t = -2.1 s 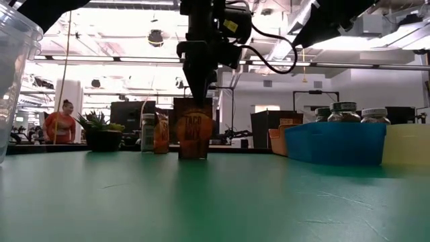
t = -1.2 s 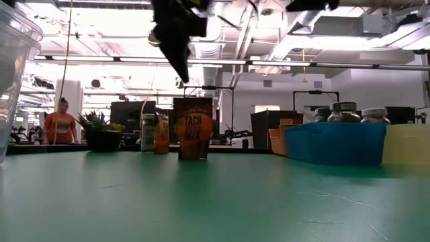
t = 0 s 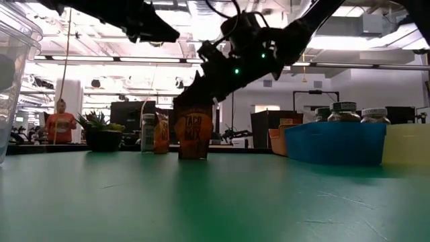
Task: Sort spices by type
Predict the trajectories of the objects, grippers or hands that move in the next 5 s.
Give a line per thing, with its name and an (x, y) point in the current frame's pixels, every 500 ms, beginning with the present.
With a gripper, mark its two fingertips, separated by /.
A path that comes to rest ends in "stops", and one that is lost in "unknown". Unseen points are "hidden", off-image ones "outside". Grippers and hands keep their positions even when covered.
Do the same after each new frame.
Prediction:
orange taco mix packet: (193, 128) (198, 128) (256, 102) (284, 104) (294, 120) (293, 119) (292, 125) (292, 128) stops
robot's left gripper: (177, 39)/(180, 36) (174, 42)/(176, 40) (172, 45)/(175, 43) (171, 45)/(174, 44) (171, 45)/(174, 44) (172, 45)/(175, 43) (171, 46)/(174, 44) (158, 61)/(164, 61) (162, 94)/(170, 94) (161, 101)/(173, 99) (154, 110)/(165, 110)
robot's right gripper: (174, 101)/(181, 105) (189, 114)/(189, 114) (249, 93)/(249, 93) (280, 92)/(280, 92) (291, 109)/(291, 109) (288, 109)/(290, 109) (280, 104)/(289, 104) (254, 78)/(262, 80) (243, 67)/(251, 71) (244, 70)/(251, 74) (244, 70)/(251, 74)

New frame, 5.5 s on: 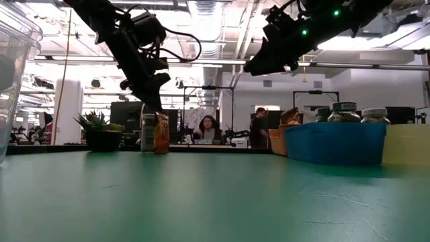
orange taco mix packet: (161, 132) (179, 124) (203, 112) (217, 131) (219, 127) (223, 106) (234, 103) (267, 89) (296, 83) (299, 109) (304, 127)
robot's left gripper: (157, 110)/(160, 110) (173, 101)/(173, 101) (191, 86)/(191, 86) (202, 109)/(202, 109) (208, 99)/(208, 99) (209, 78)/(209, 78) (208, 83)/(208, 81) (210, 84)/(212, 81) (212, 79)/(215, 77) (210, 85)/(212, 83) (209, 85)/(212, 83)
robot's right gripper: (244, 70)/(251, 74) (248, 77)/(254, 80) (229, 66)/(232, 71) (216, 78)/(218, 83) (218, 83)/(220, 86) (224, 91)/(225, 92) (228, 96)/(228, 96) (262, 74)/(262, 74) (302, 73)/(302, 73) (299, 97)/(299, 97) (305, 123)/(306, 123)

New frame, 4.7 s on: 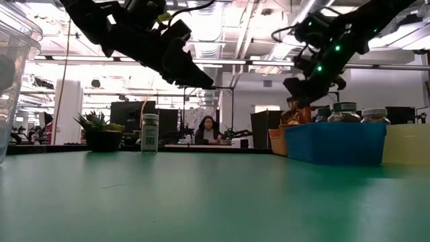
orange taco mix packet: (300, 119) (306, 132) (309, 132) stops
glass spice jar with white label: (149, 133) (149, 133) (149, 133) (149, 133) (149, 133) (149, 133) (149, 133) (149, 133) (150, 133) (153, 133) (164, 129)
robot's left gripper: (210, 85)/(212, 82) (209, 85)/(212, 83) (206, 83)/(209, 81) (204, 79)/(206, 77) (200, 85)/(202, 83) (168, 83)/(173, 82) (160, 92)/(165, 90) (156, 109)/(163, 110) (149, 122)/(155, 125) (151, 123)/(154, 124) (158, 120)/(160, 120)
robot's right gripper: (299, 106)/(299, 106) (304, 127)/(307, 126) (302, 118)/(313, 118) (317, 116)/(327, 116) (313, 109)/(322, 108) (298, 92)/(306, 92) (285, 63)/(290, 65) (291, 66)/(295, 69) (296, 59)/(299, 62) stops

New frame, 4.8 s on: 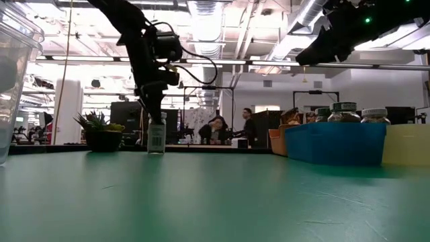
glass spice jar with white label: (157, 133) (176, 123) (213, 113) (223, 127) (228, 129) (228, 129) (228, 129) (228, 129) (229, 129) (229, 130) (237, 129)
robot's left gripper: (153, 123)/(156, 124) (175, 111)/(176, 108) (209, 100)/(211, 93) (218, 112)/(220, 106) (221, 103)/(223, 96) (218, 66)/(221, 63) (202, 32)/(208, 25) (195, 42)/(200, 37) (189, 37)/(193, 31) stops
robot's right gripper: (296, 59)/(299, 63) (283, 54)/(284, 59) (278, 48)/(279, 54) (287, 55)/(286, 60) (287, 56)/(286, 61) (274, 59)/(274, 63) (235, 63)/(238, 67) (213, 96)/(219, 103) (217, 87)/(222, 95) (214, 92)/(218, 99) (214, 113)/(218, 116)

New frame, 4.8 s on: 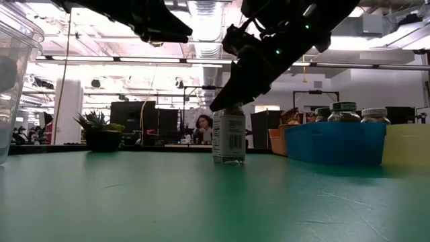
glass spice jar with white label: (229, 130) (248, 127) (301, 114) (354, 100) (407, 87) (404, 100) (402, 113) (406, 129) (415, 133) stops
robot's left gripper: (188, 39)/(192, 33) (188, 40)/(192, 34) (185, 45)/(190, 40) (185, 45)/(190, 40) (185, 45)/(190, 40) (185, 45)/(190, 40) (185, 45)/(190, 40) (185, 45)/(190, 40) (185, 46)/(189, 41) (181, 42)/(184, 37) (177, 39)/(178, 34)
robot's right gripper: (211, 109)/(216, 113) (226, 112)/(229, 115) (272, 58)/(273, 65) (348, 41)/(343, 54) (379, 78)/(386, 78) (383, 89)/(393, 88) (376, 94)/(388, 94) (373, 97)/(386, 97) (373, 98)/(386, 97) (369, 92)/(380, 94) (333, 7)/(335, 21)

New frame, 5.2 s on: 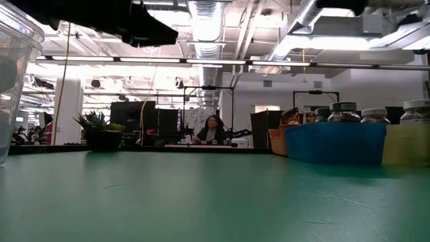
robot's left gripper: (176, 39)/(179, 34) (156, 32)/(160, 25) (141, 56)/(144, 49) (128, 64)/(126, 53) (120, 70)/(113, 59) (112, 63)/(101, 53) stops
robot's right gripper: outside/(318, 5) (269, 23)/(269, 35) (304, 35)/(302, 47) (334, 32)/(331, 45) (334, 40)/(331, 54) (337, 37)/(332, 51) (337, 33)/(332, 48) (336, 57)/(332, 70) (344, 92)/(341, 102) stops

